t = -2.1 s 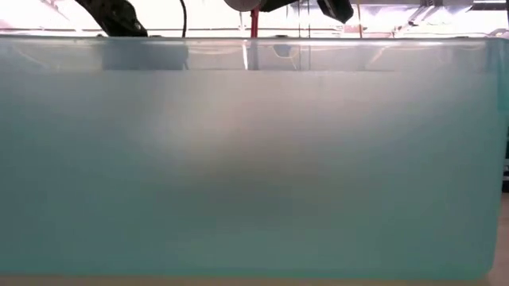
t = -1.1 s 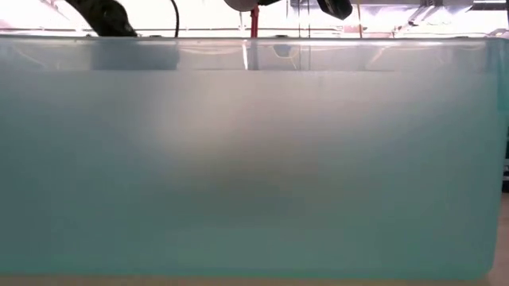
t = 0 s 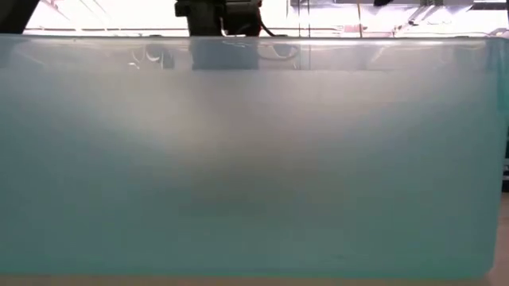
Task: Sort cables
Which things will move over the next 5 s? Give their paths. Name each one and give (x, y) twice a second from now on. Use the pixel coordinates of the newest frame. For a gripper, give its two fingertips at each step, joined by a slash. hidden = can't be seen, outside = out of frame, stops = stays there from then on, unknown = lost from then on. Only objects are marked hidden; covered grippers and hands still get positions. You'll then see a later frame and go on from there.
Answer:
left gripper: (227, 139)/(235, 139) (231, 148)/(239, 148) (235, 156)/(243, 156) (239, 164)/(247, 164) (240, 167)/(248, 167) (239, 167)/(250, 167) (240, 165)/(256, 165) (246, 161)/(265, 161) (251, 169)/(270, 169) (251, 181)/(268, 181) (251, 185)/(262, 185)

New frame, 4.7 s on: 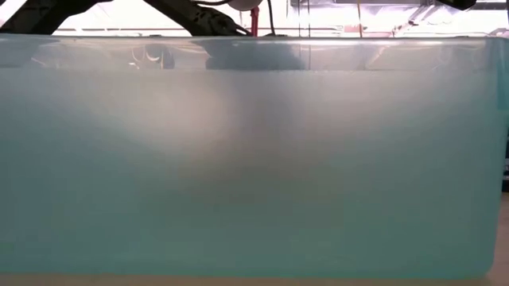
left gripper: (251, 183)/(266, 183) (251, 187)/(258, 187) (211, 167)/(219, 167) (145, 135)/(154, 135) (80, 103)/(89, 103) (44, 167)/(56, 167) (56, 151)/(68, 151) (52, 109)/(64, 109) outside (171, 99)/(183, 99) (198, 154)/(210, 154)
right gripper: outside outside outside outside outside (380, 4)/(387, 6) (373, 13)/(379, 16) (373, 13)/(379, 16) (367, 19)/(374, 21) stops

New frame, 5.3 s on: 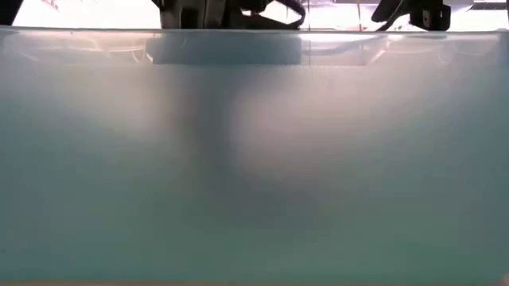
left gripper: (215, 187)/(227, 187) (204, 188)/(216, 188) (167, 164)/(182, 164) (199, 171)/(215, 171) outside outside outside (46, 97)/(59, 97) outside outside outside
right gripper: (371, 19)/(378, 21) (371, 20)/(377, 22) (368, 23)/(374, 26) (367, 24)/(373, 26) (368, 24)/(374, 26) (368, 24)/(375, 26) (369, 24)/(375, 26) (370, 23)/(376, 26) (370, 23)/(377, 25) (367, 26)/(373, 28) (361, 30)/(368, 33)

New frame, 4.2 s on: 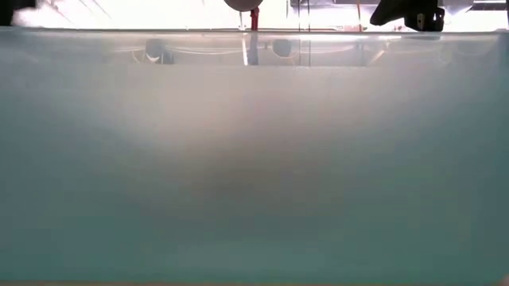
translucent teal plastic bin: (254, 156) (254, 156) (254, 156) (254, 156) (254, 156) (254, 156) (254, 156) (254, 156) (247, 156) (218, 156) (207, 156)
left gripper: outside outside outside (235, 167)/(247, 167) (236, 191)/(248, 191) (233, 178)/(245, 178) (257, 137)/(268, 137) (248, 189)/(261, 189) (234, 229)/(250, 229) (209, 220)/(226, 220) (202, 202)/(224, 202)
right gripper: (370, 23)/(376, 25) (365, 28)/(371, 30) (359, 32)/(366, 34) (354, 37)/(360, 39) (352, 38)/(359, 41) (352, 38)/(359, 41) (352, 38)/(359, 40) (353, 37)/(360, 40) (354, 36)/(361, 38) (356, 32)/(362, 34) (358, 23)/(364, 26)

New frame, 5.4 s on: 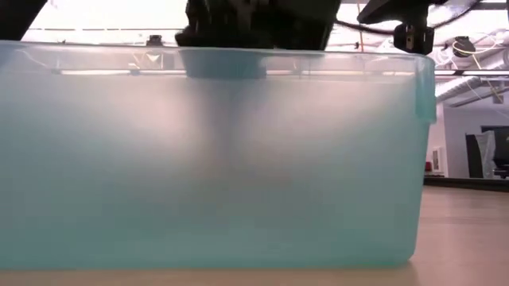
left gripper: (211, 167)/(235, 167) outside outside outside outside (95, 79)/(131, 91) (84, 102)/(118, 112) (64, 141)/(97, 146) (44, 179)/(76, 181) (42, 195)/(69, 195) (52, 195)/(72, 195)
right gripper: (357, 20)/(363, 23) outside outside outside outside (391, 47)/(397, 50) (387, 51)/(394, 55) (382, 59)/(390, 62) (377, 67)/(385, 70) stops

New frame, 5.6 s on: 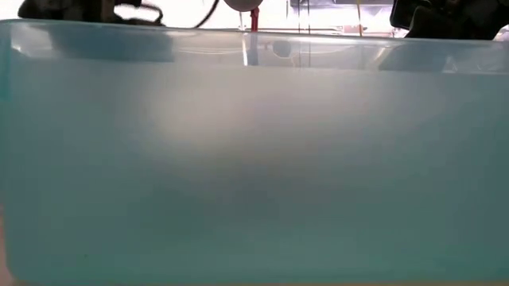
translucent teal plastic bin: (254, 156) (254, 156) (254, 156) (253, 156) (250, 157) (248, 157) (246, 157) (243, 157) (240, 157) (236, 157) (234, 157)
left gripper: (80, 191)/(95, 191) (62, 191)/(83, 191) (46, 191)/(73, 191) (47, 194)/(72, 194) (64, 195)/(81, 195) (87, 192)/(100, 192) (101, 191)/(113, 191) (105, 191)/(117, 191) (109, 193)/(121, 193) (113, 194)/(125, 194) (115, 195)/(127, 195)
right gripper: (376, 70)/(384, 73) (405, 123)/(427, 124) (416, 171)/(451, 173) (404, 185)/(433, 189) (389, 187)/(407, 191) (381, 184)/(394, 187) (378, 183)/(390, 184) (377, 184)/(389, 185) (376, 186)/(388, 188) (375, 189)/(387, 191) (374, 191)/(386, 192)

